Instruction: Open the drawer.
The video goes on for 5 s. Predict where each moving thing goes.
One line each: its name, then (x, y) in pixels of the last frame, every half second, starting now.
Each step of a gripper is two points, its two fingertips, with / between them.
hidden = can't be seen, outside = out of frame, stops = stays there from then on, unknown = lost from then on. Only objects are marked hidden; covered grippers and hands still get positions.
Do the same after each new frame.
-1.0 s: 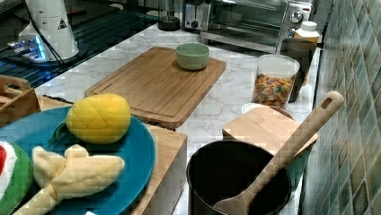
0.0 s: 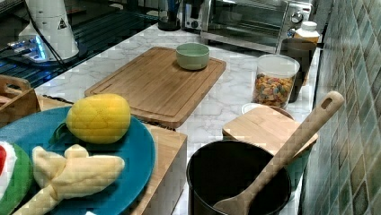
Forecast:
wooden drawer: (80, 153) (80, 153) (80, 153) (80, 153) (80, 153) (80, 153) (80, 153) (80, 153) (87, 146) (104, 127) (120, 107)
black robot gripper: outside outside (121, 88)/(144, 71) (116, 92)/(142, 75) (108, 99)/(138, 84) (103, 112)/(136, 97) (100, 128)/(135, 113) (98, 134)/(132, 119) (104, 130)/(138, 117) (125, 113)/(155, 101) (145, 95)/(171, 86)

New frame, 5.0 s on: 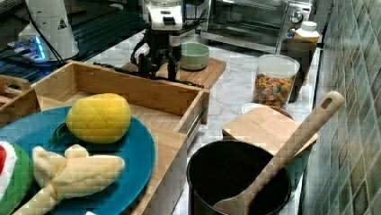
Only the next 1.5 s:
wooden drawer: (120, 107) (127, 100) stops
black robot gripper: (145, 95)/(171, 86) (153, 87)/(177, 79) stops

